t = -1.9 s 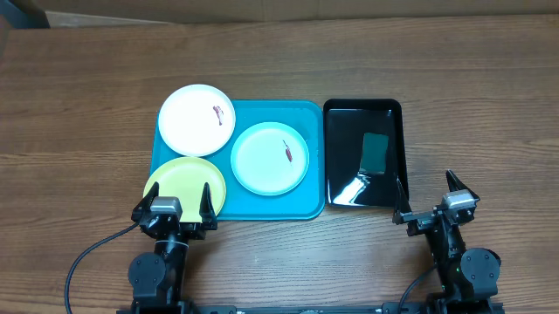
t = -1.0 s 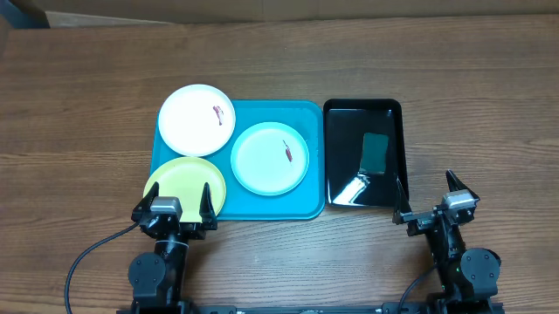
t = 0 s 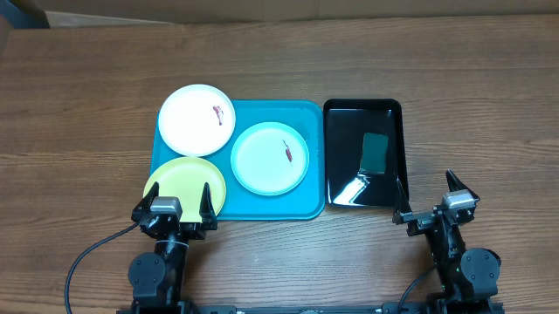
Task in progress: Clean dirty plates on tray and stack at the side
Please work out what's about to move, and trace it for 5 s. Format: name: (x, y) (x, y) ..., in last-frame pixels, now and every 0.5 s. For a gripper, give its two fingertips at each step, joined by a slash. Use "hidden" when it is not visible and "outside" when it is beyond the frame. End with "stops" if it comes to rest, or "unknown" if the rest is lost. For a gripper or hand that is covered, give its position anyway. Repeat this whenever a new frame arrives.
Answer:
robot's left gripper: (159, 184)/(205, 184) (159, 184)/(205, 184) (159, 184)/(205, 184) (159, 184)/(205, 184) (159, 184)/(205, 184) (159, 184)/(205, 184) (159, 184)/(205, 184) (157, 182)/(204, 183) (158, 180)/(208, 186) (146, 178)/(200, 183) (190, 164)/(208, 162)
robot's right gripper: (398, 182)/(446, 172) (398, 182)/(446, 172) (398, 182)/(446, 172) (398, 182)/(446, 172) (398, 182)/(446, 172) (398, 182)/(446, 172) (398, 182)/(446, 172) (398, 182)/(446, 172) (401, 183)/(448, 175) (430, 164)/(486, 157) (395, 139)/(433, 140)

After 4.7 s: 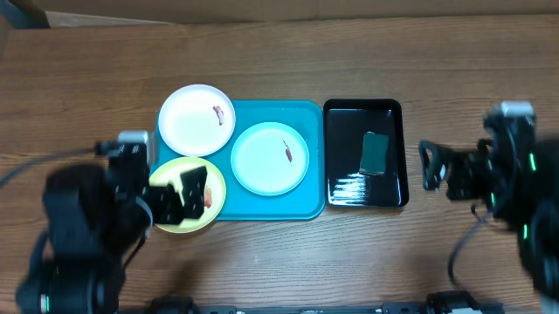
robot's left gripper: (151, 169)/(203, 169) (200, 167)/(217, 164) (217, 166)/(235, 163) (223, 173)/(238, 170) (222, 173)/(240, 170) (223, 161)/(241, 158) (223, 161)/(240, 158) (223, 162)/(240, 159) (222, 162)/(241, 158) (221, 161)/(241, 157) (225, 167)/(239, 164)
robot's right gripper: (421, 146)/(476, 143) (386, 137)/(422, 143) (378, 132)/(411, 139) (377, 137)/(404, 143) (364, 147)/(393, 151) (363, 145)/(393, 149) (362, 150)/(390, 155) (365, 153)/(384, 156) (376, 156)/(376, 156) (373, 152)/(373, 152) (371, 153)/(371, 153)

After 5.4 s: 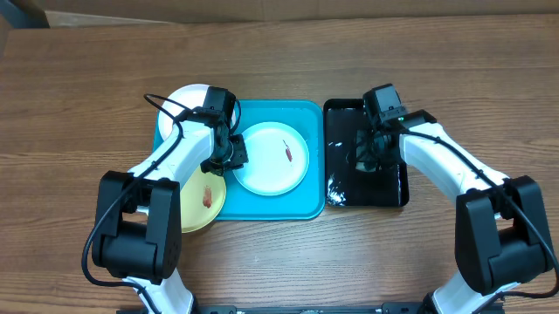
green sponge: (367, 152) (369, 149) (367, 156) (367, 150) (368, 142) (346, 136) (309, 131) (288, 139) (283, 146) (276, 151) (285, 135)
robot's right gripper: (369, 152)/(369, 152) (371, 149)/(371, 149) (368, 156)/(368, 156) (374, 135)/(374, 135) (373, 156)/(373, 156) (362, 148)/(362, 148) (324, 124)/(324, 124) (290, 142)/(290, 142) (295, 144)/(295, 144) (285, 149)/(285, 149) (276, 140)/(276, 140)

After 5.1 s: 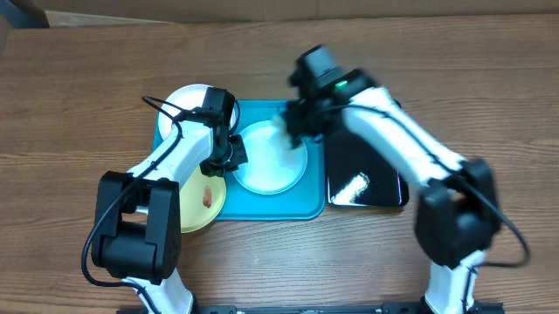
light blue plate: (269, 157) (269, 156) (269, 156) (269, 156) (269, 156) (271, 149) (276, 131) (290, 118) (328, 128) (350, 138) (362, 133)
green sponge: (289, 129) (371, 135) (368, 151) (369, 151) (370, 152) (370, 153) (370, 153) (370, 153) (370, 153) (370, 153) hidden
robot's left gripper: (232, 167)/(232, 167) (232, 165)/(233, 165) (231, 165)/(233, 164) (231, 165)/(233, 164) (232, 166)/(233, 166) (233, 159)/(233, 159) (233, 131)/(233, 131) (253, 114)/(253, 114) (293, 119)/(293, 119) (322, 127)/(322, 127) (337, 125)/(338, 125)
robot's right gripper: (291, 130)/(291, 130) (371, 135)/(371, 135) (369, 153)/(371, 153) (363, 147)/(382, 148) (385, 108)/(415, 114) (439, 103)/(479, 122) (447, 103)/(486, 124) stops

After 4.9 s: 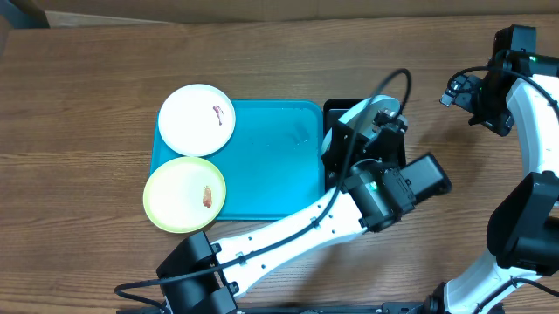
light blue plate: (361, 132) (367, 136) (372, 143) (318, 119) (209, 88) (78, 113) (88, 146) (110, 142) stops
robot's left gripper: (335, 124)/(335, 124) (344, 128)/(344, 128) (343, 136)/(343, 136) (290, 118)/(290, 118) (168, 101)/(168, 101) (57, 152)/(57, 152) (74, 179)/(74, 179) (88, 174)/(94, 163) (96, 141)/(103, 130) (151, 124)/(166, 115) (159, 139)/(168, 134)

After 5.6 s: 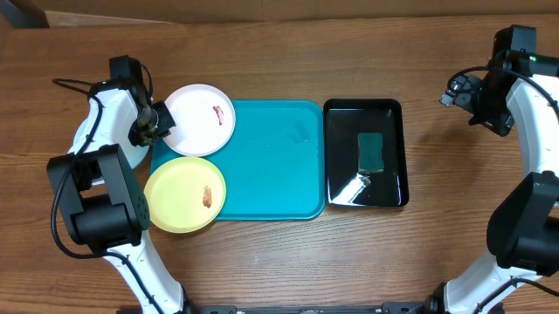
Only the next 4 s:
white plate: (197, 120) (216, 123) (236, 126) (263, 136) (277, 150) (276, 154) (278, 158) stops
robot's left gripper: (161, 137)/(165, 134) (163, 136)/(165, 135) (185, 125)/(185, 125) (229, 141)/(229, 141) (241, 149)/(242, 149) (238, 156)/(238, 156) (240, 159)/(240, 159) (230, 161)/(245, 159) (230, 161)/(240, 159)

